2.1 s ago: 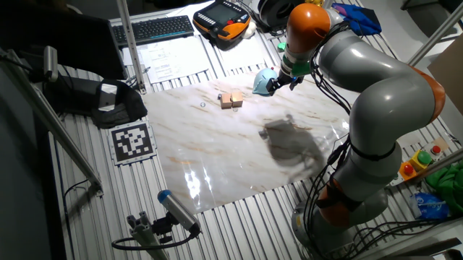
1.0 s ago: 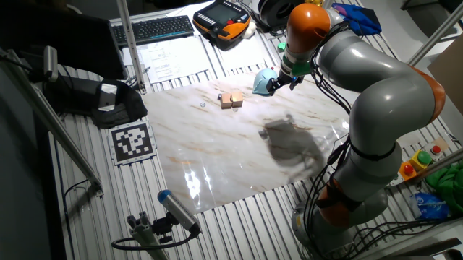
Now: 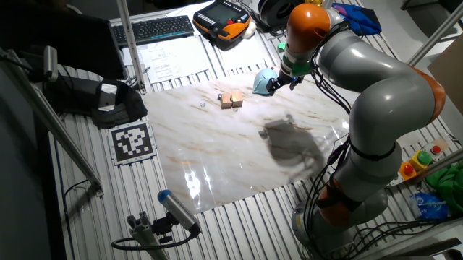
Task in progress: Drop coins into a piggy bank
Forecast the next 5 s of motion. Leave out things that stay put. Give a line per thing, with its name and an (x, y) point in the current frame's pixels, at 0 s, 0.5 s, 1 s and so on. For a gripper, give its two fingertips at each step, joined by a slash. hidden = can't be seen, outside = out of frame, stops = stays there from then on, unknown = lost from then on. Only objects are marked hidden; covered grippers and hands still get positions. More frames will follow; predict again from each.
gripper: (271, 94)/(289, 90) (273, 95)/(286, 91) (273, 94)/(279, 92) (268, 94)/(268, 94) (257, 97)/(257, 97) (254, 99)/(254, 99) (251, 101)/(251, 101) (247, 105)/(247, 105) stops

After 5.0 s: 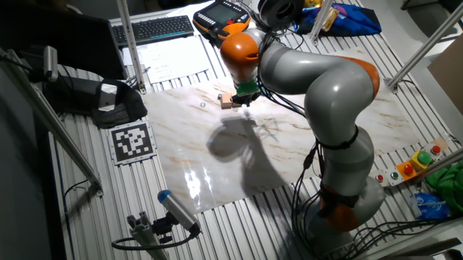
gripper: (247, 105)/(247, 105) (242, 103)/(242, 103) (233, 105)/(233, 105) (230, 104)/(230, 104) (228, 102)/(228, 102) (229, 102)/(229, 102) (229, 102)/(229, 102) (229, 102)/(229, 102) (229, 102)/(229, 102) (228, 99)/(228, 99) (227, 97)/(227, 97)

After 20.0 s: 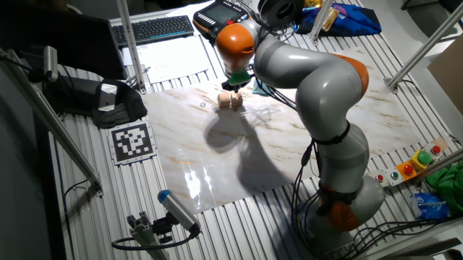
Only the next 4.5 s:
gripper: (235, 91)/(235, 91) (235, 91)/(235, 91) (234, 91)/(234, 91) (233, 91)/(234, 91) (233, 91)/(234, 91) (233, 91)/(234, 90) (233, 91)/(234, 91) (233, 91)/(234, 91) (234, 90)/(234, 90) (240, 83)/(240, 83)

